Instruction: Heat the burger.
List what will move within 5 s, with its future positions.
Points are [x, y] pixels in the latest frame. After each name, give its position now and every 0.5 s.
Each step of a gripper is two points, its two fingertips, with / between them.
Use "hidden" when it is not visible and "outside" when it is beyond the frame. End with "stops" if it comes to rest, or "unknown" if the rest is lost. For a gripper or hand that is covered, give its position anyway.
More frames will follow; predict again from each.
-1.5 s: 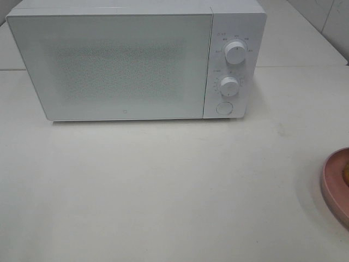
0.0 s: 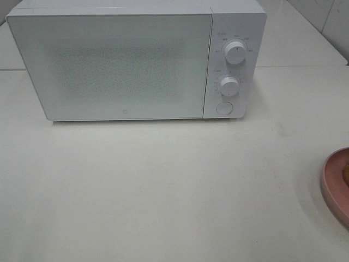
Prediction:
black robot gripper: outside outside outside outside [324, 68]/[329, 68] [285, 94]/[292, 95] [252, 110]/[258, 111] [229, 115]/[234, 116] [232, 113]/[236, 116] [242, 116]/[244, 122] [239, 122]/[240, 128]

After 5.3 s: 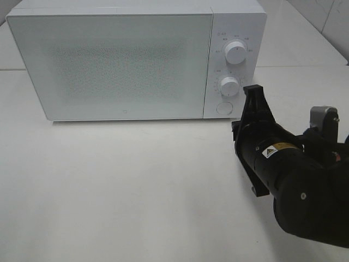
white microwave door: [116, 67] [116, 67] [116, 67] [116, 67] [116, 67] [116, 67] [116, 67] [110, 84] [84, 109] [64, 122] [50, 130]
black robot gripper: [234, 123]/[235, 128] [233, 116]/[233, 121] [231, 111]/[231, 115] [228, 109]/[229, 114] [226, 108]/[226, 112] [224, 106]/[224, 110] [223, 106]/[224, 110] [222, 105]/[223, 109] stops

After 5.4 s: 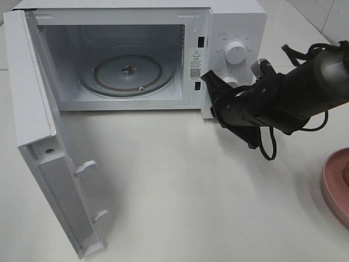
black robot gripper: [213, 109]/[215, 112] [216, 135]/[220, 136] [220, 161]/[226, 160] [248, 183]/[254, 185] [287, 179]/[292, 180] [294, 194]/[308, 186] [301, 210]/[324, 192] [308, 217]/[333, 196] [320, 215]/[338, 201] [331, 212]/[339, 203] [335, 215]/[341, 206]

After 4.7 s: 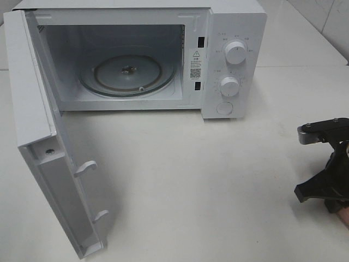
pink plate: [345, 185] [346, 185] [346, 176] [346, 168] [339, 166] [317, 172] [293, 169] [275, 161] [245, 156] [226, 154] [209, 141]
burger: hidden hidden hidden hidden [341, 134] [311, 136] [285, 138] [257, 136] [221, 138] [200, 139] [183, 127]
black robot gripper: [332, 211]/[339, 203] [338, 217]/[343, 208] [342, 206]/[346, 198] [342, 200]/[346, 192] [333, 193]/[338, 184] [316, 185]/[318, 175] [304, 170]/[306, 156] [288, 159]/[291, 146] [260, 156]/[262, 144] [242, 152]/[244, 140] [227, 134]/[228, 122]

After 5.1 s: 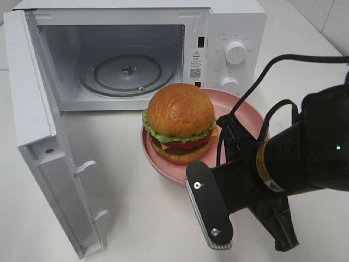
pink plate: [206, 138] [199, 137] [193, 136] [181, 125] [165, 106] [153, 97] [136, 90] [133, 83] [135, 76] [137, 72] [135, 68]
burger: [180, 123] [174, 123] [169, 122] [157, 111] [142, 92] [131, 85] [116, 77] [114, 69] [117, 61] [119, 58] [118, 53]
black robot gripper: [224, 129]/[225, 117] [221, 123]/[222, 112] [218, 118]/[220, 107] [205, 104]/[207, 94] [187, 86]/[189, 76] [170, 78]/[172, 68] [152, 69]/[154, 60] [146, 63]/[148, 54] [144, 57]/[145, 48] [145, 55]/[146, 46] [143, 53]/[144, 44]

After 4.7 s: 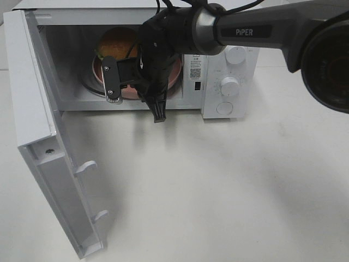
pink plate: [137, 70] [134, 67] [130, 67] [126, 69] stops
burger: [119, 55] [118, 52] [115, 52] [111, 55] stops
black robot gripper: [145, 54]/[146, 45] [142, 53]/[143, 44] [138, 54]/[139, 45] [134, 57]/[135, 47] [130, 80]/[135, 44] [133, 101]/[142, 38] [147, 109]/[159, 32] [170, 116]/[194, 28] [202, 125]/[241, 35] [255, 141]/[298, 54] outside

